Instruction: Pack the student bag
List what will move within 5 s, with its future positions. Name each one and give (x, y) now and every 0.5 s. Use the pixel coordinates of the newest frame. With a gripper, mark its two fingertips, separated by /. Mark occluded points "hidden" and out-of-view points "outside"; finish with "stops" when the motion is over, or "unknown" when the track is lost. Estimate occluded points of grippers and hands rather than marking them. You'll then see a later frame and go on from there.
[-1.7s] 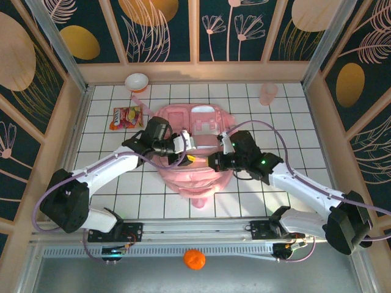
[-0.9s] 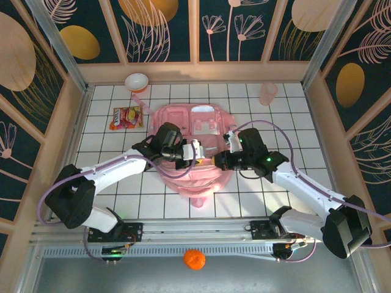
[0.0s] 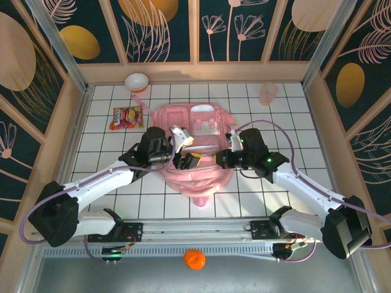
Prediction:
pink backpack: (194, 150) (194, 149) (192, 148) (191, 147) (189, 146) stops
robot's left gripper: (192, 143)/(201, 156) (182, 142)/(193, 142) (185, 143)/(197, 136) (182, 147)/(194, 141) (176, 155)/(186, 144) (178, 162)/(184, 152) (182, 155)/(182, 155) (181, 154)/(181, 154) (181, 157)/(186, 147) (191, 157)/(193, 153) (193, 155)/(193, 155)
robot's right gripper: (215, 158)/(215, 158) (210, 159)/(210, 159) (208, 159)/(208, 159) (206, 159)/(206, 159) (198, 160)/(198, 160) (192, 159)/(192, 159) (192, 162)/(192, 162) (200, 159)/(200, 159) (201, 159)/(201, 159) (200, 159)/(200, 159) (211, 155)/(212, 154)

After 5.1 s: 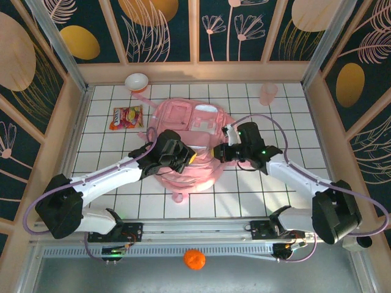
pink backpack: (188, 145) (189, 144) (189, 141) (191, 139) (192, 138) (192, 138) (193, 138) (193, 138) (195, 139) (202, 143) (202, 143)
robot's left gripper: (194, 155)/(194, 155) (194, 154)/(194, 154) (196, 152)/(196, 152) (196, 158)/(202, 147) (177, 140)/(182, 130) (174, 155)/(180, 149) (166, 138)/(177, 128) (149, 126)/(158, 120) (156, 132)/(161, 130) (163, 136)/(170, 132) (115, 95)/(137, 85)
robot's right gripper: (213, 152)/(213, 152) (213, 148)/(213, 148) (214, 144)/(214, 144) (226, 131)/(235, 134) (212, 127)/(221, 129) (208, 152)/(216, 154) (212, 134)/(222, 138) (221, 125)/(229, 129) (223, 134)/(230, 137) (231, 139)/(238, 142) (257, 92)/(276, 98)

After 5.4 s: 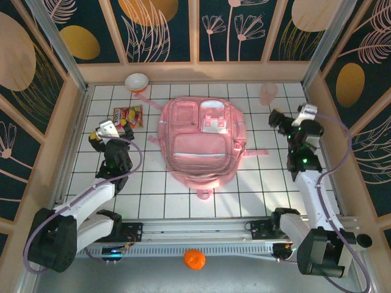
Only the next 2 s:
robot's left gripper: (96, 131)/(119, 121) (97, 147)/(120, 139) (96, 134)/(119, 128) (101, 134)/(123, 130) (101, 134)/(123, 130)
robot's right gripper: (277, 110)/(299, 116) (269, 132)/(290, 137) (263, 133)/(283, 136) (264, 130)/(284, 133) (264, 130)/(284, 132)

